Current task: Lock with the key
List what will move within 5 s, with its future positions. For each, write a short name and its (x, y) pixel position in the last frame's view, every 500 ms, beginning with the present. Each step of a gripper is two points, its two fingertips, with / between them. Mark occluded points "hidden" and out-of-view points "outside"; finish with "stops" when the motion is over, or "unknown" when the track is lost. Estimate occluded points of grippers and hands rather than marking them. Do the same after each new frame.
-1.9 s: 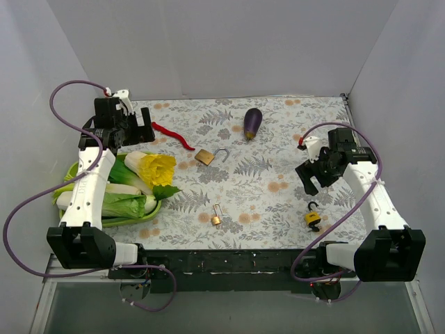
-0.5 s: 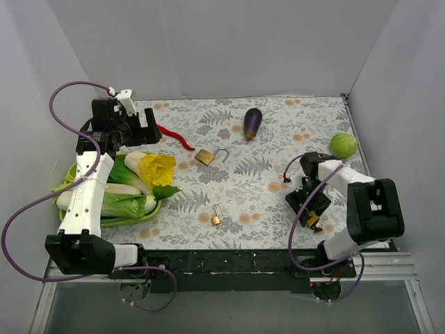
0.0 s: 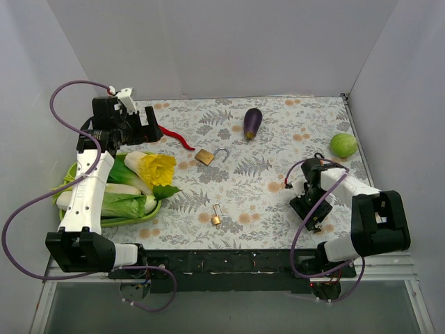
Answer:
yellow padlock: hidden (293, 198) (268, 207) (250, 214) (240, 222) (240, 217) (241, 213) (242, 200) (244, 189) (248, 182) (248, 172)
silver keys: (316, 229) hidden hidden hidden hidden hidden hidden (257, 210) (256, 202) hidden hidden
robot's left gripper: (138, 136)/(162, 133) (151, 133)/(172, 134) (192, 154)/(198, 179) (221, 196)/(212, 217) (234, 206)/(227, 217) (231, 209)/(228, 215) (228, 212)/(226, 215) (231, 197)/(231, 200) (235, 186)/(236, 189) (236, 183)/(237, 185) (236, 173)/(236, 175)
robot's right gripper: (308, 229)/(319, 221) (296, 208)/(303, 201) (273, 217)/(274, 208) (256, 223)/(255, 218) (246, 231)/(244, 227) (243, 234)/(241, 229) (243, 232)/(240, 223) (260, 186)/(262, 170) (258, 188)/(260, 165) (248, 196)/(248, 172) (242, 188)/(244, 172)

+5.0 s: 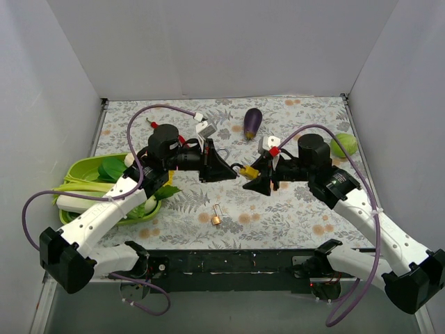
yellow padlock: (248, 171) (243, 175) (242, 182) (241, 185) (239, 188) (240, 195) (240, 197) (238, 193) (237, 189) stops
robot's left gripper: (236, 173)/(237, 175) (232, 173)/(234, 179) (227, 173)/(229, 184) (228, 181)/(228, 183) (230, 186)/(230, 188) (234, 194)/(234, 195) (233, 195)/(233, 197) (231, 190)/(231, 194) (230, 185)/(230, 191) (226, 180)/(227, 188) (228, 182)/(228, 189)
robot's right gripper: (242, 186)/(244, 172) (240, 185)/(241, 177) (240, 193)/(240, 185) (239, 195)/(238, 188) (237, 199)/(236, 192) (237, 206)/(237, 200) (237, 209)/(237, 202) (233, 202)/(232, 194) (232, 199)/(231, 191) stops

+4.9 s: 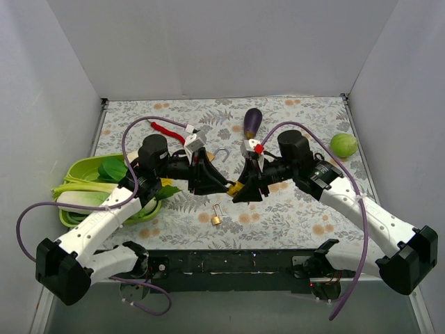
yellow padlock: (236, 189) (235, 189) (234, 183) (234, 180) (234, 179) (235, 155) (248, 163) (253, 174) (253, 170) (243, 170) (238, 172)
silver keys: hidden hidden hidden (241, 192) (242, 191) (260, 181) (271, 178) (274, 176) (275, 176) (276, 178) hidden
robot's left gripper: (228, 183)/(227, 189) (230, 184)/(230, 185) (228, 177)/(228, 178) (228, 174)/(228, 175) (228, 172)/(228, 173) (226, 147)/(227, 148) (245, 157)/(246, 157) (250, 172)/(251, 172) (250, 168)/(251, 168) (238, 157)/(238, 157) (233, 165)/(232, 165)
robot's right gripper: (231, 199)/(230, 191) (231, 199)/(230, 192) (238, 195)/(238, 183) (242, 190)/(242, 185) (242, 186)/(242, 186) (255, 188)/(255, 188) (274, 174)/(274, 174) (276, 173)/(276, 173) (272, 172)/(278, 173) (274, 157)/(284, 142) (249, 193)/(252, 165)

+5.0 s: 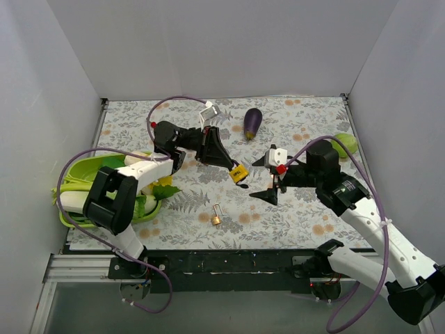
yellow padlock: (238, 173) (239, 174) (239, 175) (239, 177) (240, 180) (240, 178) (241, 170) (243, 162) (240, 169) (238, 177) (240, 176)
robot's left gripper: (233, 165)/(233, 165) (235, 166)/(234, 167) (234, 167)/(234, 167) (235, 169)/(235, 170) (236, 172)/(235, 172) (235, 175)/(234, 175) (234, 176)/(234, 176) (239, 152)/(239, 152) (232, 165)/(233, 165) (235, 170)/(236, 169) (235, 169)/(236, 168)
robot's right gripper: (249, 193)/(251, 165) (245, 197)/(249, 168) (245, 199)/(248, 172) (244, 192)/(247, 171) (244, 189)/(245, 175) (243, 189)/(244, 178) (241, 195)/(244, 174) (247, 185)/(257, 164) (242, 179)/(252, 160) (234, 182)/(242, 167) (234, 182)/(242, 168)

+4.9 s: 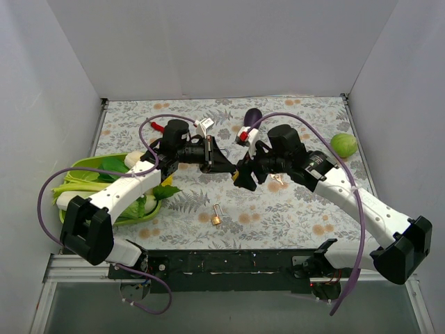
yellow padlock: (238, 177) (247, 172) (252, 169) hidden (259, 175) stops
orange padlock: hidden hidden hidden hidden hidden hidden (318, 164) (318, 164) (318, 164) hidden (286, 154)
robot's left gripper: (235, 169)/(236, 169) (234, 169)/(237, 166) (198, 136)/(215, 127) (189, 129)/(209, 123) (187, 134)/(206, 127) (185, 136)/(205, 129) (186, 134)/(206, 127) (190, 132)/(209, 127) (191, 133)/(210, 127) (192, 133)/(210, 127) (197, 134)/(214, 134)
robot's right gripper: (234, 183)/(241, 169) (236, 178)/(241, 170) (252, 172)/(260, 168) (256, 177)/(265, 175) (255, 177)/(265, 175) (251, 176)/(266, 174) (291, 143)/(312, 139) (313, 163)/(331, 158) (310, 170)/(327, 166) (310, 169)/(323, 165) (299, 166)/(307, 160)

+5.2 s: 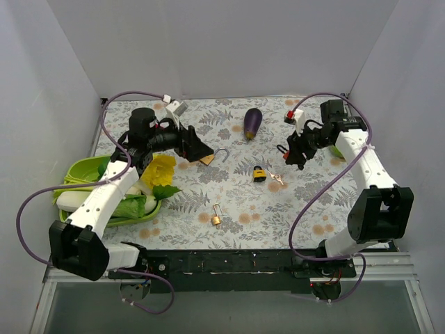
orange padlock: (286, 154) (258, 187) (250, 202) (249, 202) (249, 201) (246, 199) (250, 194) (252, 191) stops
robot's left gripper: (201, 140)/(214, 150) (227, 171)/(227, 193) (238, 192)/(237, 206) (237, 196)/(237, 205) (239, 195)/(239, 201) (237, 198)/(238, 200) (240, 194)/(240, 196) (242, 190)/(242, 192) (243, 191)/(243, 192) (245, 192)/(245, 194) (246, 189)/(247, 191)
robot's right gripper: (286, 162)/(291, 154) (259, 199)/(258, 189) (254, 209)/(251, 197) (253, 211)/(250, 199) (252, 210)/(250, 197) (252, 210)/(250, 188) (258, 207)/(258, 184) (255, 196)/(255, 192) (254, 200)/(254, 194) stops

